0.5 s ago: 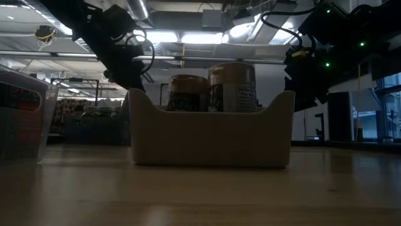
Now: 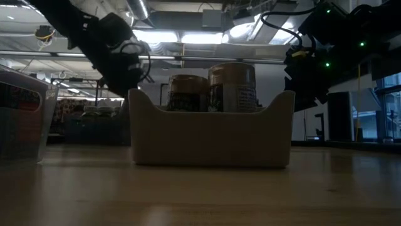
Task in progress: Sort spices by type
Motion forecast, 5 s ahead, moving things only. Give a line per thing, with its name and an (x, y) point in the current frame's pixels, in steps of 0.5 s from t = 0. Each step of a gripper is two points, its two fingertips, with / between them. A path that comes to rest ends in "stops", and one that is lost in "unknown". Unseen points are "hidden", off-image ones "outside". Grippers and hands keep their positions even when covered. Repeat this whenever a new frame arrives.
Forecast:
robot's left gripper: (134, 100)/(140, 101) (130, 112)/(136, 112) (129, 105)/(137, 106) (142, 69)/(146, 65) (148, 62)/(147, 60) (138, 67)/(138, 65) (138, 66)/(138, 65) (138, 66)/(138, 65) (131, 73)/(131, 72) (117, 81)/(117, 79) (105, 63)/(103, 60)
robot's right gripper: (272, 112)/(281, 115) (271, 111)/(280, 114) (271, 111)/(280, 114) (261, 99)/(269, 104) (254, 74)/(253, 77) (279, 72)/(279, 73) (298, 77)/(298, 77) (305, 80)/(305, 80) (306, 85)/(306, 86) stops

